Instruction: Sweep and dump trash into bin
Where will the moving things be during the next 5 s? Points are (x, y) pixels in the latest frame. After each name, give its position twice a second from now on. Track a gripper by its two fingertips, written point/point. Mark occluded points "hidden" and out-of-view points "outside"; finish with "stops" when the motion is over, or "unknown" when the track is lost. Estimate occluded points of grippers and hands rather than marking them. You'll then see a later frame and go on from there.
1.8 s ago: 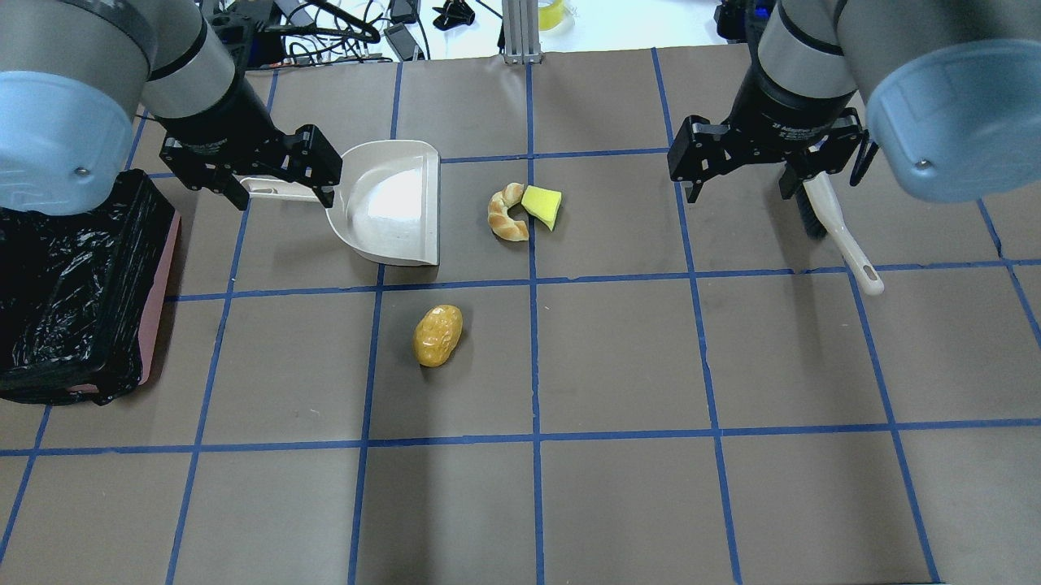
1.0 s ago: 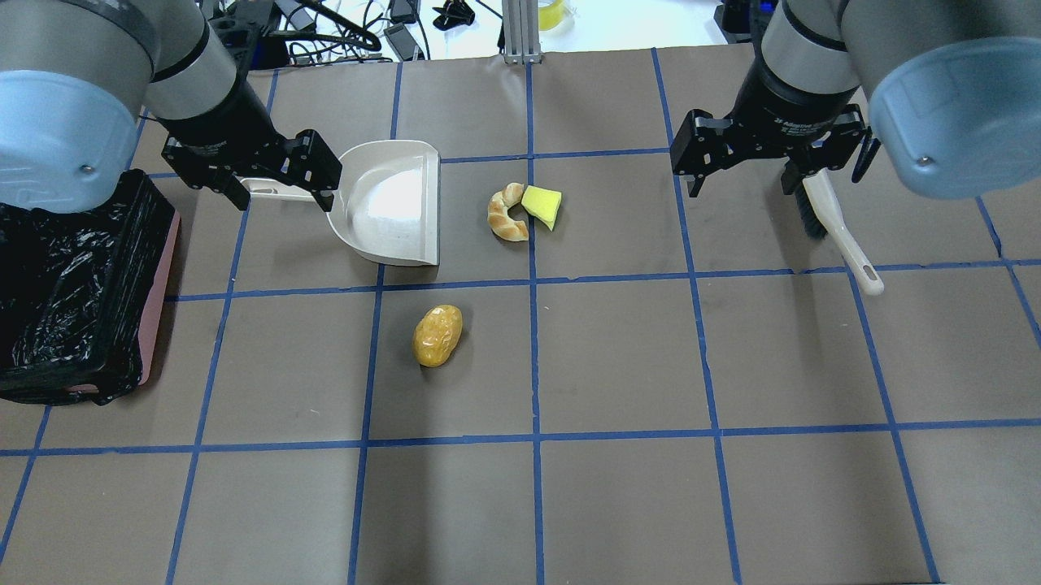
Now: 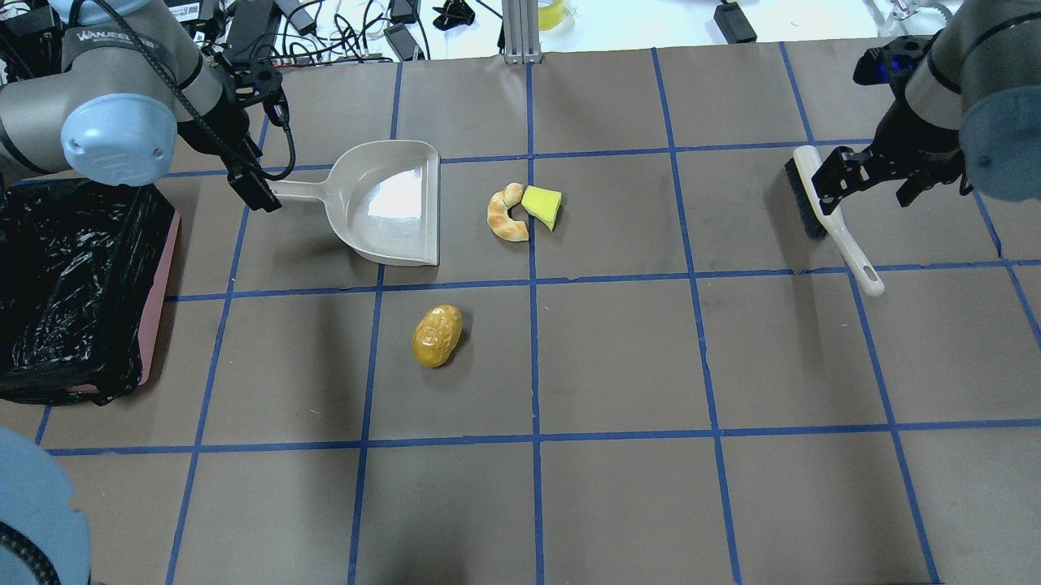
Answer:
white hand brush with black bristles: (830, 213) (830, 213) (830, 213) (830, 213) (830, 213) (830, 213) (831, 202) (777, 200) (717, 197) (658, 195) (609, 212)
robot's left gripper: (259, 161)/(277, 208) (278, 155)/(288, 202) (294, 161)/(302, 207) (301, 167)/(307, 212) (312, 177)/(317, 221) (318, 184)/(322, 227) (324, 193)/(328, 234) (329, 209)/(331, 223) stops
robot's right gripper: (823, 209)/(895, 202) (831, 227)/(895, 218) (828, 248)/(890, 238) (825, 258)/(880, 250) (827, 262)/(874, 255) (837, 263)/(861, 260) (843, 255)/(860, 253) (807, 240)/(824, 237) (720, 239)/(738, 237) (659, 245)/(676, 243) (612, 267)/(629, 265)

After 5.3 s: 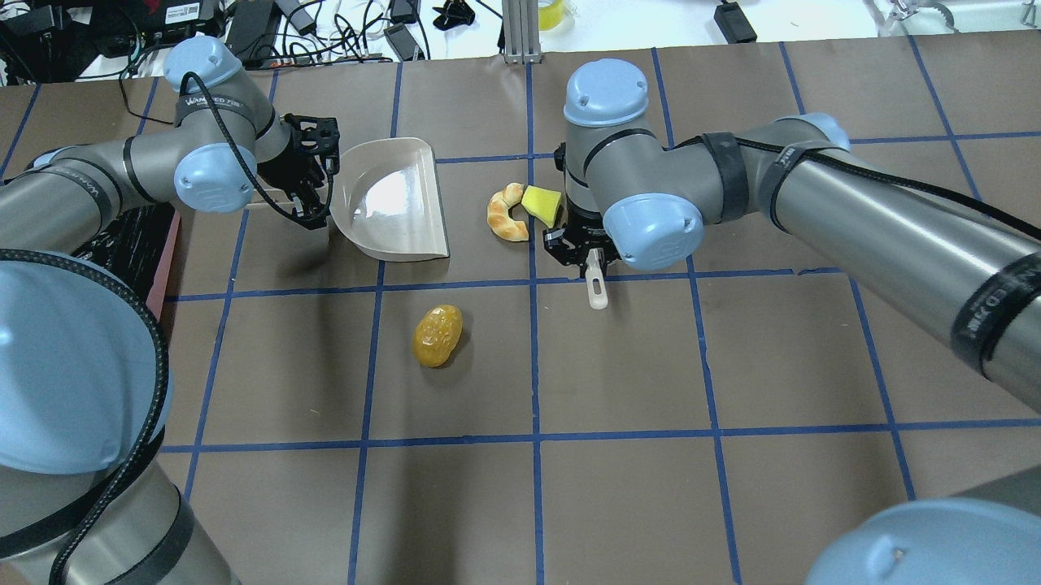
white dustpan: (377, 198) (377, 198) (377, 198) (377, 198) (376, 199) (368, 203) (349, 216) (330, 230) (329, 267) (329, 303) (327, 309)
white hand brush with black bristles: (584, 223) (549, 226) (497, 227) (434, 225) (422, 221) (449, 220) (490, 234) (525, 251) (503, 300) (480, 350) (436, 354)
croissant: (506, 213) (498, 212) (457, 215) (395, 212) (376, 213) (375, 219) (357, 233) (340, 250) (339, 286) (338, 323) hidden
yellow-green sponge: (542, 206) (521, 205) (499, 205) hidden hidden hidden hidden (368, 235) (368, 272) (368, 310) hidden
robot's left gripper: (331, 215)/(331, 219) (331, 214)/(331, 219) (331, 214)/(331, 219) (331, 214)/(331, 218) (330, 213)/(330, 218) (328, 212)/(328, 216) (304, 220)/(304, 225) (282, 255)/(281, 260) (280, 301)/(279, 306) (282, 314)/(281, 319) (282, 314)/(281, 320)
robot's right gripper: (585, 274)/(602, 272) (543, 280)/(559, 280) (482, 280)/(498, 281) (419, 275)/(435, 278) (399, 276)/(415, 279) (441, 268)/(458, 270) (509, 273)/(526, 274) (526, 329)/(544, 329) (507, 366)/(525, 366) (469, 408)/(487, 410) (411, 409)/(429, 413)

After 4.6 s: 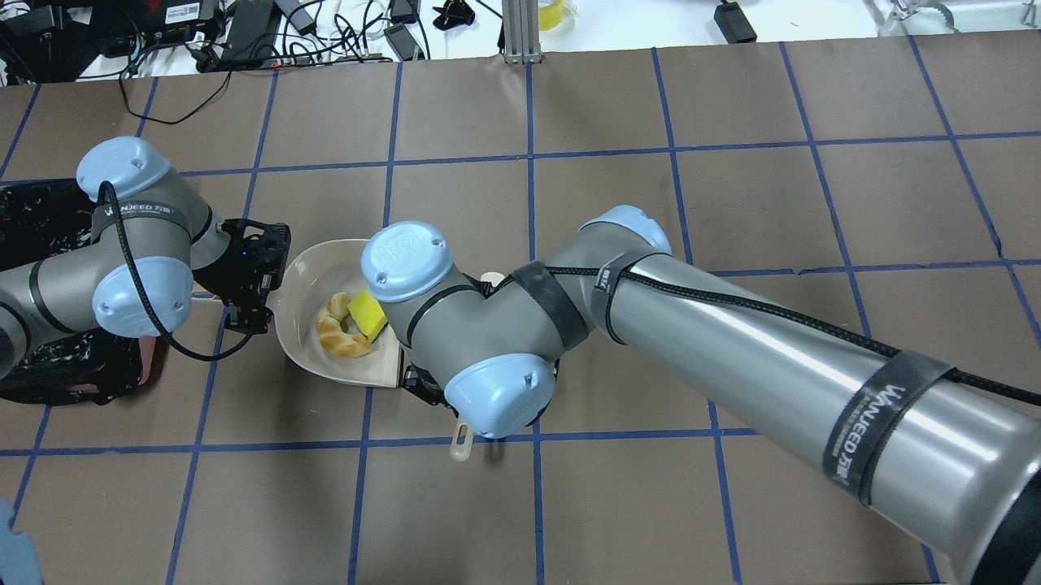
white dustpan: (329, 309) (327, 309) (326, 309) (322, 296) (317, 280) (287, 247) (180, 196) (72, 189) (7, 225) (3, 276) hidden
white hand brush with black bristles: (477, 357) (430, 353) (383, 349) (414, 321) (468, 287) (560, 242) (714, 198) (799, 194) (824, 201) (833, 210) (833, 211)
croissant: (338, 328) hidden hidden hidden hidden (283, 270) (182, 228) (109, 216) hidden hidden hidden
yellow-green sponge: (368, 315) hidden hidden hidden hidden (288, 237) (177, 191) (99, 179) hidden hidden (4, 276)
golden potato: hidden hidden hidden hidden hidden (323, 231) (212, 173) (93, 165) (7, 187) hidden (98, 278)
robot's left gripper: (282, 314)/(281, 320) (282, 314)/(281, 320) (282, 315)/(281, 320) (276, 306)/(275, 312) (276, 298)/(275, 303) (244, 271)/(244, 276) (154, 228)/(155, 233) (11, 248)/(13, 253) outside outside outside
robot's right gripper: (462, 412)/(480, 414) (400, 406)/(417, 411) (343, 388)/(360, 394) (353, 387)/(370, 392) (415, 357)/(432, 361) (560, 288)/(580, 289) (718, 248)/(738, 247) (808, 248)/(827, 247) (835, 254)/(852, 252) (842, 261)/(859, 259) (839, 263)/(856, 262)

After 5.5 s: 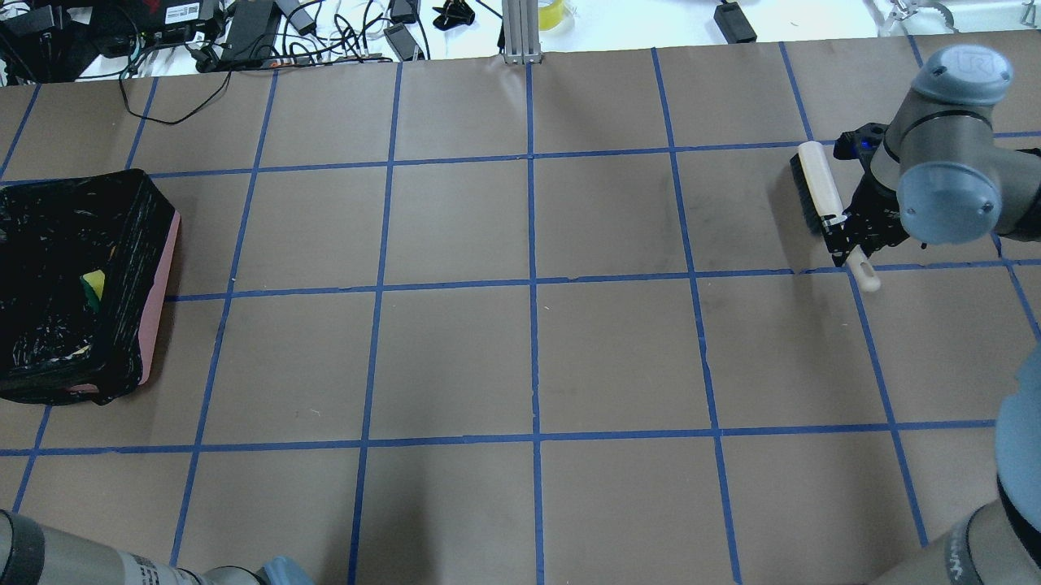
white dustpan: hidden (13, 223) (94, 175) (252, 150) (325, 162) (347, 179) (361, 193) (368, 201) stops
robot's left gripper: outside outside (61, 151)/(59, 157) (208, 162)/(207, 167) (280, 175)/(280, 180) (302, 190)/(302, 194) (317, 203)/(316, 207) (316, 187)/(315, 220) (300, 166)/(309, 205) (289, 155)/(333, 189) (243, 151)/(314, 175)
robot's right gripper: (837, 263)/(856, 261) (832, 258)/(870, 254) (835, 239)/(896, 233) (836, 198)/(912, 200) (764, 183)/(846, 184) (703, 200)/(785, 198) (702, 197)/(785, 195) (706, 199)/(789, 196) stops

